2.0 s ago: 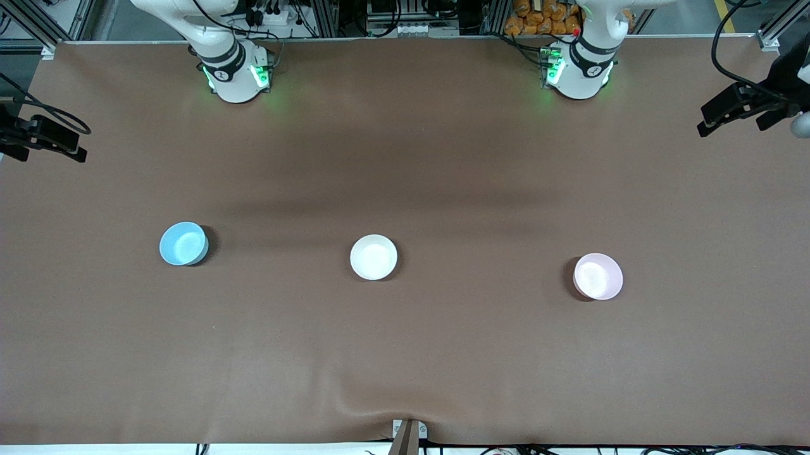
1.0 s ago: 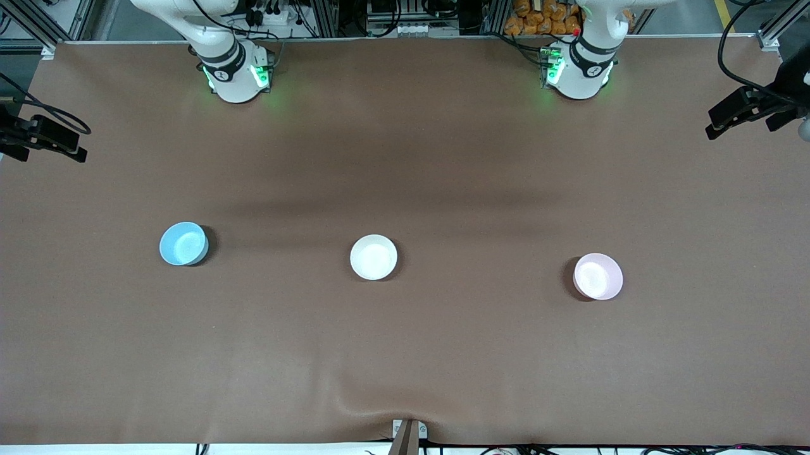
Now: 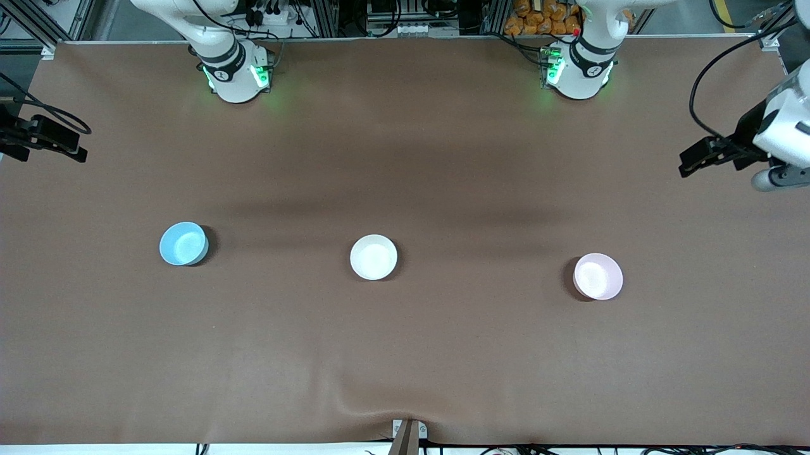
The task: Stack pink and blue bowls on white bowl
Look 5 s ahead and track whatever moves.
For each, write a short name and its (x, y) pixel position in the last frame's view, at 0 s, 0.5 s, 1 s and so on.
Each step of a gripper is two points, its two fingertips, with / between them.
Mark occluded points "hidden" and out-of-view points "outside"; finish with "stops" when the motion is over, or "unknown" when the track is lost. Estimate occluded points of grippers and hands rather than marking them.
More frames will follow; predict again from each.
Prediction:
pink bowl: (597, 277) (597, 277) (597, 277) (597, 277) (598, 277) (599, 278) (597, 279) (571, 279) (502, 272) (429, 260) (390, 249)
robot's left gripper: (683, 174)/(733, 166) (666, 199)/(710, 191) (651, 231)/(691, 223) (629, 263)/(665, 256) (610, 275)/(642, 269) (610, 277)/(625, 274) (615, 279)/(617, 279) (602, 283)/(603, 283) (532, 275)/(534, 275) (443, 259)/(444, 259) (408, 247)/(409, 247)

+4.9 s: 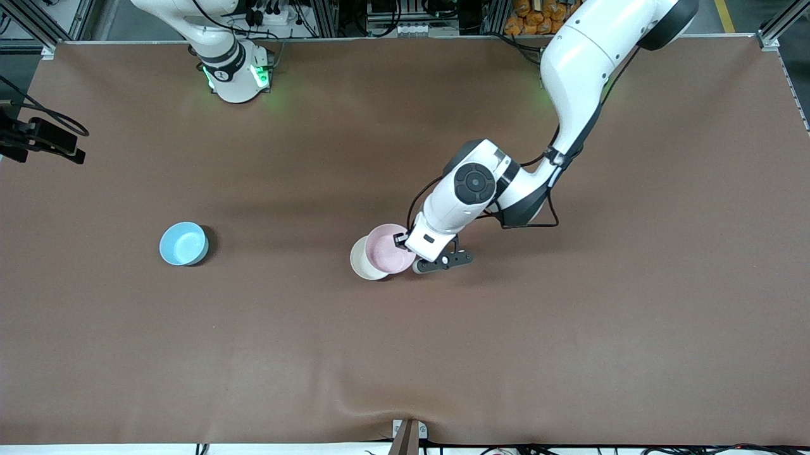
pink bowl: (391, 249) (379, 250) (375, 252) stops
robot's left gripper: (409, 248)/(410, 247) (397, 249)/(398, 249) (394, 252)/(395, 252) (389, 252)/(390, 252) (378, 255)/(398, 249) (418, 256)/(453, 242) (529, 229)/(572, 211) (631, 183)/(682, 174) (651, 152)/(704, 151) (669, 150)/(722, 149) (666, 152)/(719, 151)
robot's right gripper: (28, 157)/(81, 159) (27, 158)/(81, 159) (28, 158)/(81, 159) (32, 161)/(85, 163) (40, 170)/(91, 172) (40, 206)/(84, 207) (90, 246)/(126, 249) (125, 240)/(156, 241) (143, 239)/(163, 240) (156, 240)/(167, 241) (167, 234)/(168, 234)

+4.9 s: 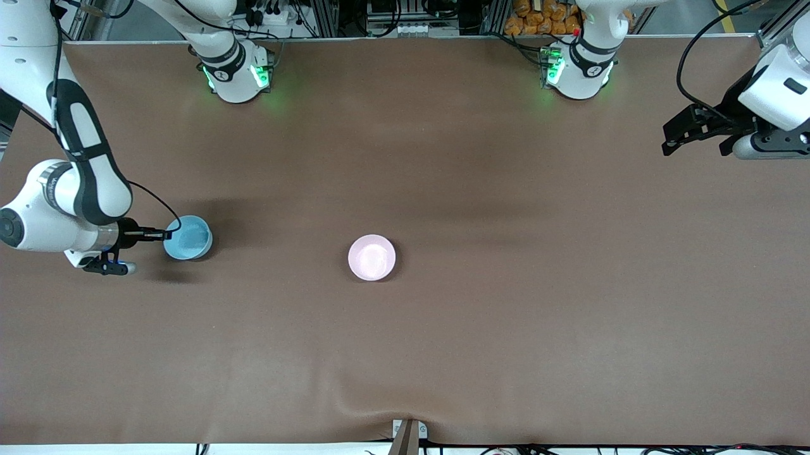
blue bowl: (187, 238) (225, 239) (271, 242) (331, 245) (358, 248) (365, 252) (370, 254) stops
robot's left gripper: (667, 151)/(719, 151) (664, 154)/(715, 153) (665, 158)/(717, 157) (674, 159)/(725, 157) (677, 159)/(728, 157) (690, 160)/(742, 158) (692, 160)/(743, 158) stops
robot's right gripper: (167, 235)/(168, 235) (176, 233)/(176, 233) (257, 230)/(258, 230) (318, 234)/(318, 234) (341, 236)/(342, 236) (349, 238)/(349, 238) (355, 240)/(356, 240) (346, 237)/(362, 249) (303, 233)/(332, 255) (217, 250)/(252, 263) (122, 237)/(167, 244)

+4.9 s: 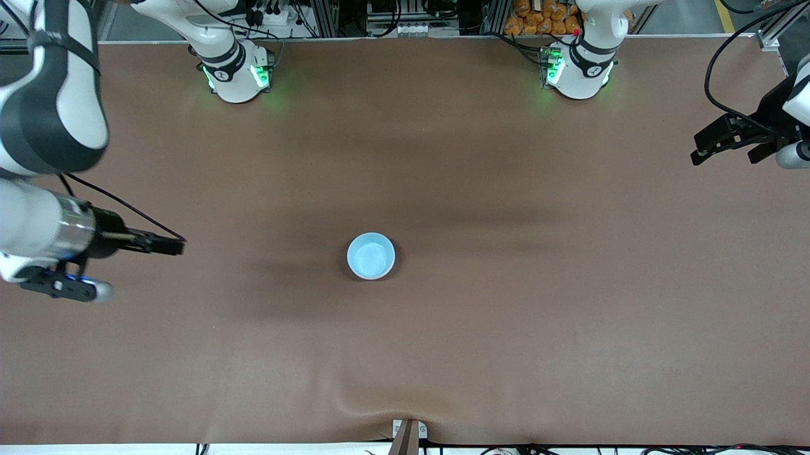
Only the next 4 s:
robot's right gripper: (135, 240)/(178, 248) (41, 178)/(94, 183) (60, 148)/(111, 152) (59, 149)/(111, 152) (44, 155)/(98, 159) (41, 163)/(96, 166) stops

